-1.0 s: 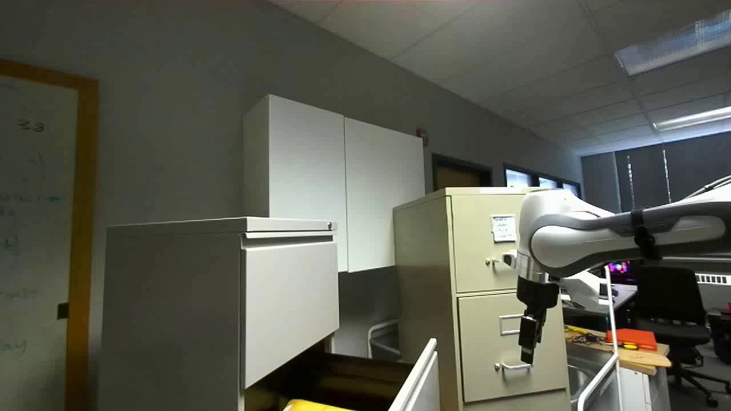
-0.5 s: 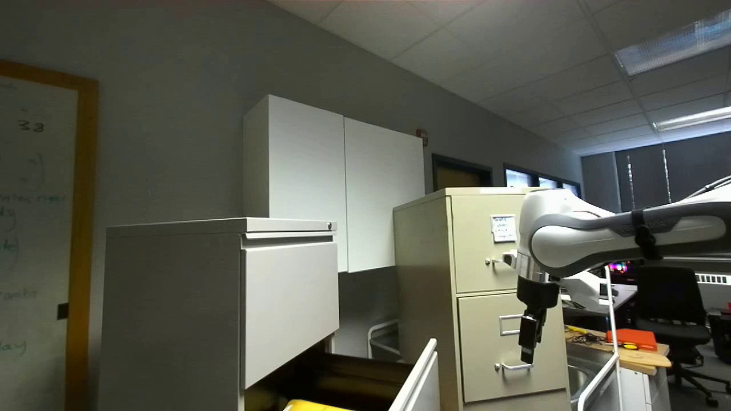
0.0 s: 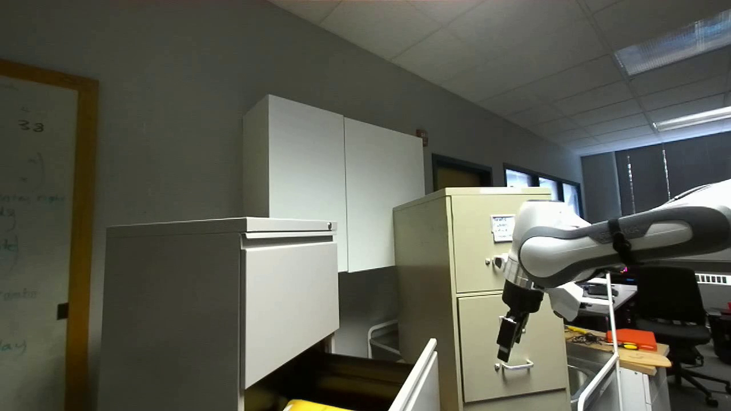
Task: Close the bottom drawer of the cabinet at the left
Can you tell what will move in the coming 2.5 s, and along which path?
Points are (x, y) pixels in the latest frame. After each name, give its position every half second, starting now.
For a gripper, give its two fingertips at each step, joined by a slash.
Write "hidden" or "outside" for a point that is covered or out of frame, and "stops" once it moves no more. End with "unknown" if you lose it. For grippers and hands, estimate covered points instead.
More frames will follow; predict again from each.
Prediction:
gray cabinet drawer: (363, 389) (363, 389) (358, 389) (347, 389) (331, 388) (323, 388)
black robot gripper: (504, 362)/(500, 358) (472, 374)/(469, 370) (440, 370)/(437, 366) (410, 361)/(406, 356) (381, 354)/(377, 350) (365, 351)/(362, 347)

